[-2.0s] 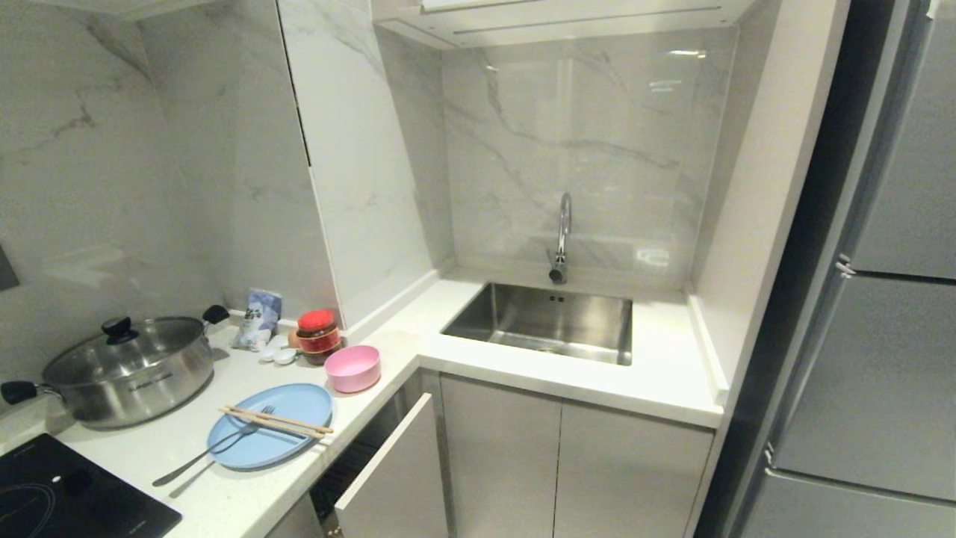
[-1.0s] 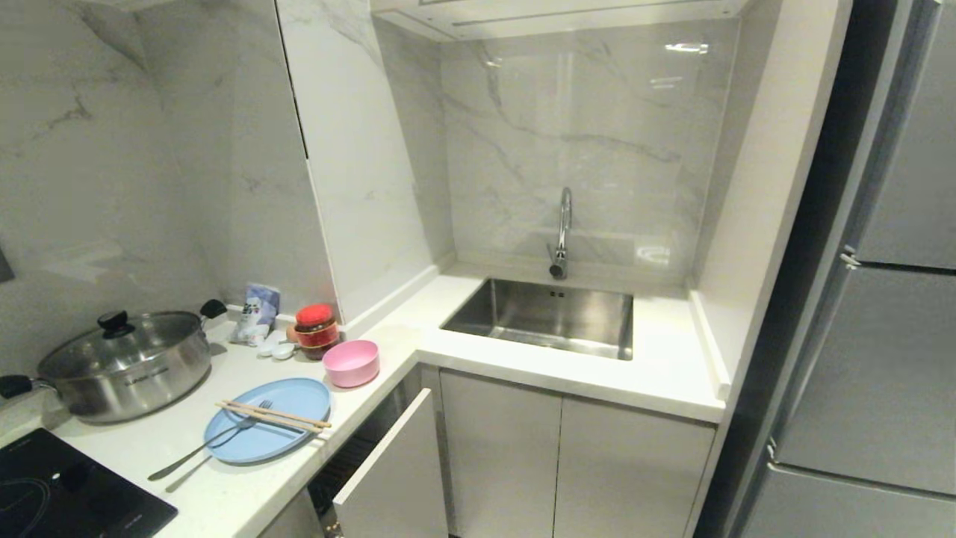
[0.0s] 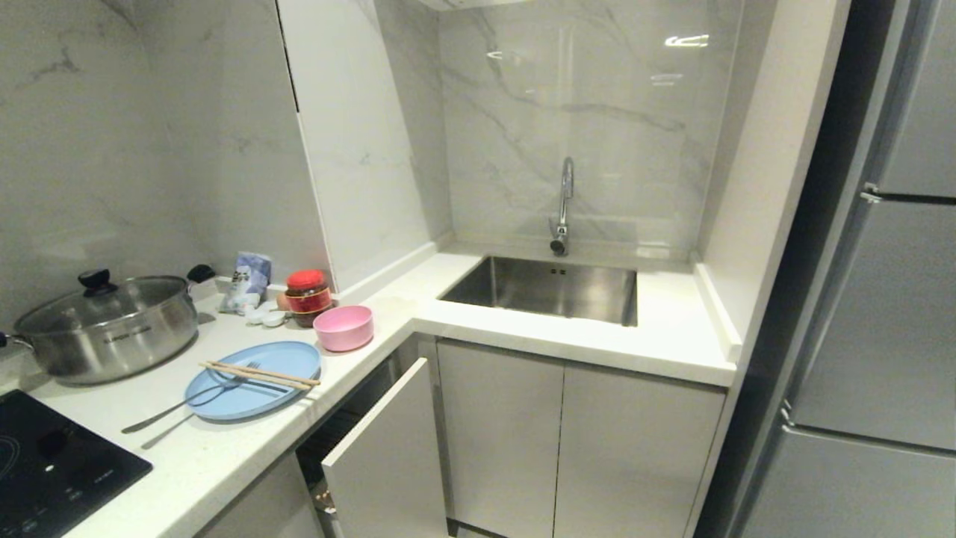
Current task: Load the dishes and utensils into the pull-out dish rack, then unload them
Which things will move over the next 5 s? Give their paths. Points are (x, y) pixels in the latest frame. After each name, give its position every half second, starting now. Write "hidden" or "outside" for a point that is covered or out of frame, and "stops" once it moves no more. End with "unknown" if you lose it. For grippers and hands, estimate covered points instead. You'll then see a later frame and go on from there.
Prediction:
pull-out dish rack drawer: (372, 463) (367, 447) (363, 432) stops
pair of wooden chopsticks: (261, 375) (248, 336) (235, 297) (232, 284) stops
robot's left gripper: outside outside outside outside outside outside outside outside (89, 232) (187, 262) (242, 280)

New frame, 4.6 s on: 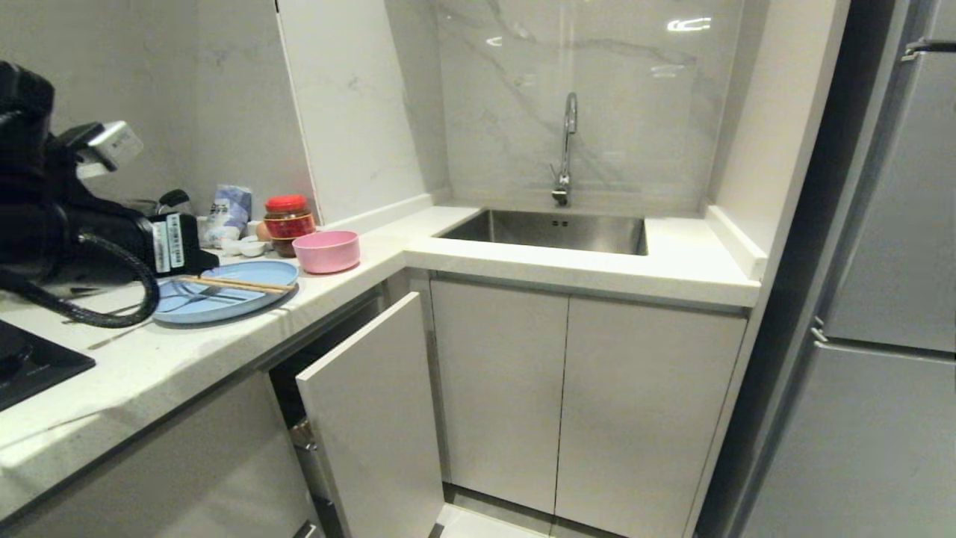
pull-out dish rack drawer: (361, 426) (361, 426) (361, 426) (361, 426) (361, 426) (363, 427) (372, 430) (388, 435) (404, 441) (419, 446) (432, 451)
robot's left gripper: (202, 267) (252, 287) (281, 315) (290, 331) (298, 347) (305, 359) (324, 369) (353, 386) (385, 402) (412, 417) (433, 426)

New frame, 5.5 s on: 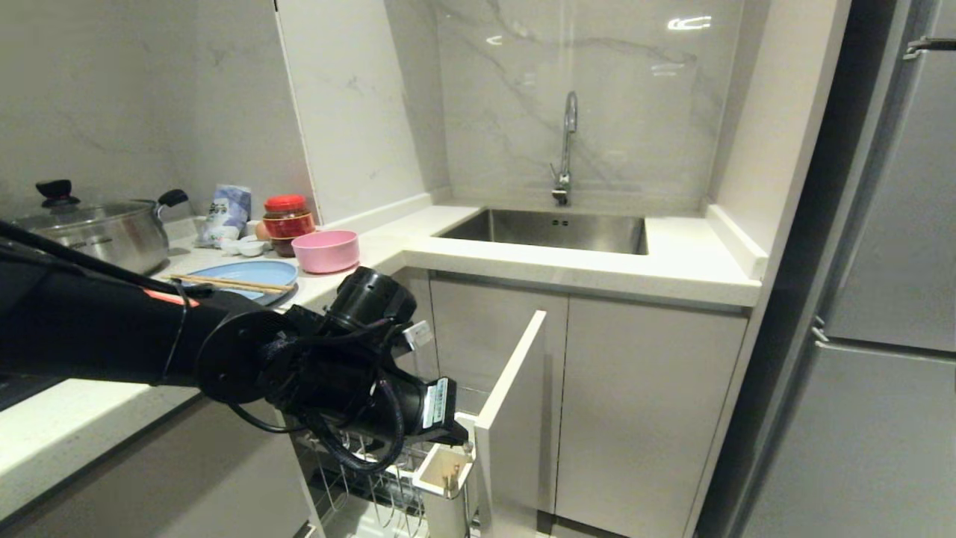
pull-out dish rack drawer: (441, 454) (441, 454) (441, 454) (441, 454) (441, 454) (441, 454) (441, 454) (441, 454) (441, 452) (437, 446) (428, 436)
pair of wooden chopsticks: (232, 284) (232, 284) (232, 284) hidden (232, 284) (232, 284) (232, 284) (231, 284) (229, 283) (209, 276) (172, 261)
robot's left gripper: (448, 435) (457, 442) (448, 419) (335, 294) outside outside outside outside stops

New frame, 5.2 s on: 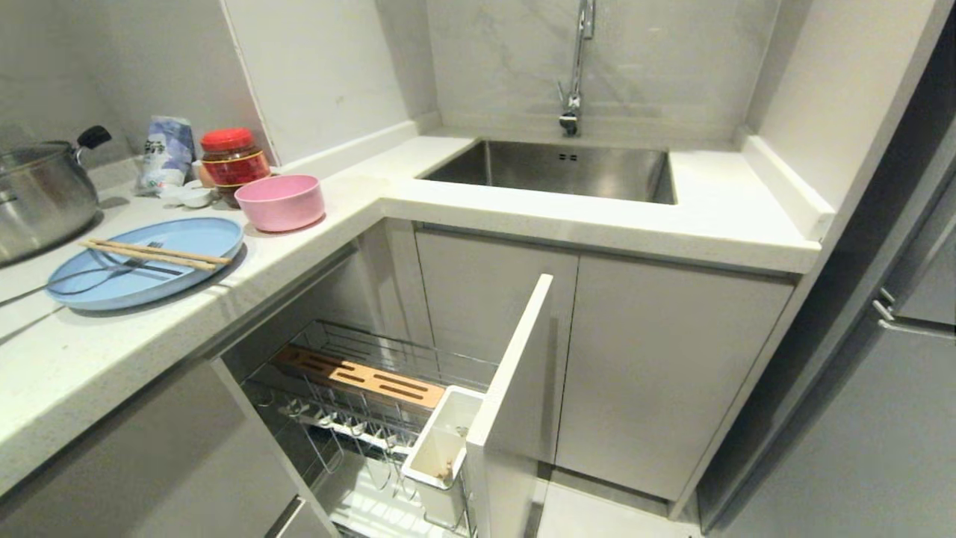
pull-out dish rack drawer: (424, 432) (416, 419) (404, 408) (393, 399) stops
pair of wooden chopsticks: (157, 256) (98, 241) (28, 233) hidden hidden hidden hidden hidden hidden hidden hidden

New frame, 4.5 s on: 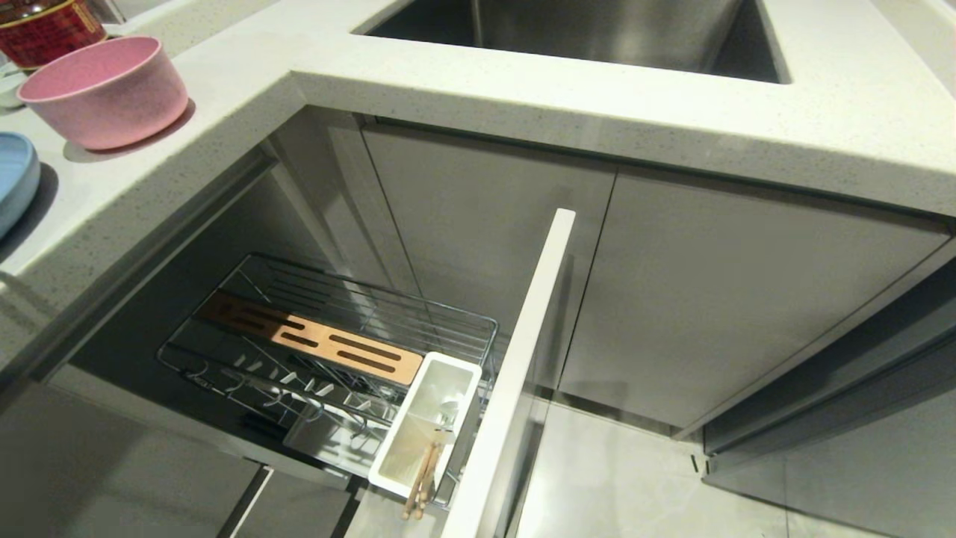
pair of wooden chopsticks: hidden hidden hidden hidden hidden hidden hidden hidden (90, 232) (142, 343) (188, 441)
robot's left gripper: outside outside outside outside outside outside outside outside (47, 271) (95, 407) (172, 451)

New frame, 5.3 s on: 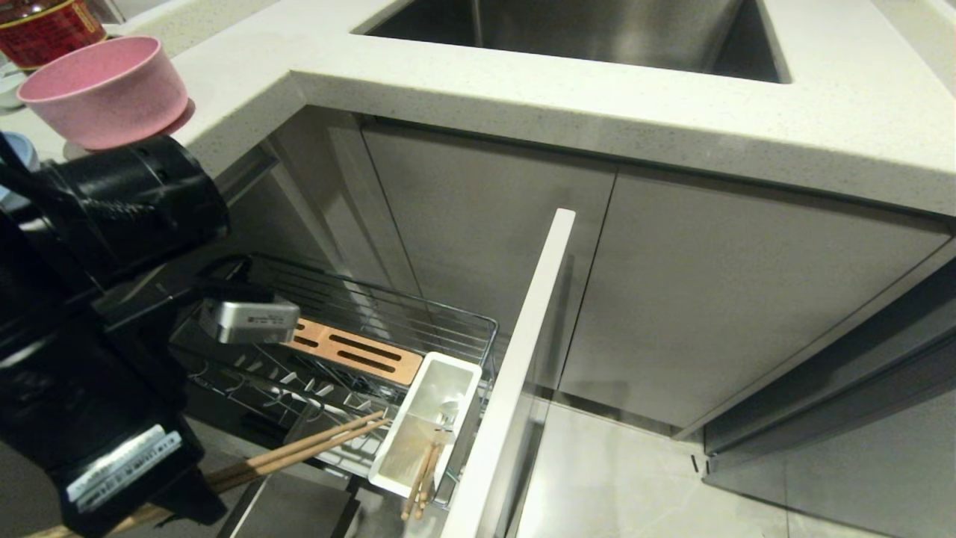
pair of wooden chopsticks: (208, 484) (282, 494) (323, 499) (336, 497) (360, 493) (373, 480) (386, 466) (396, 456) stops
robot's left gripper: (194, 494) (269, 505) (313, 505) (343, 499) (371, 494) (372, 498) (366, 497) (349, 468) (297, 416) (209, 307) outside

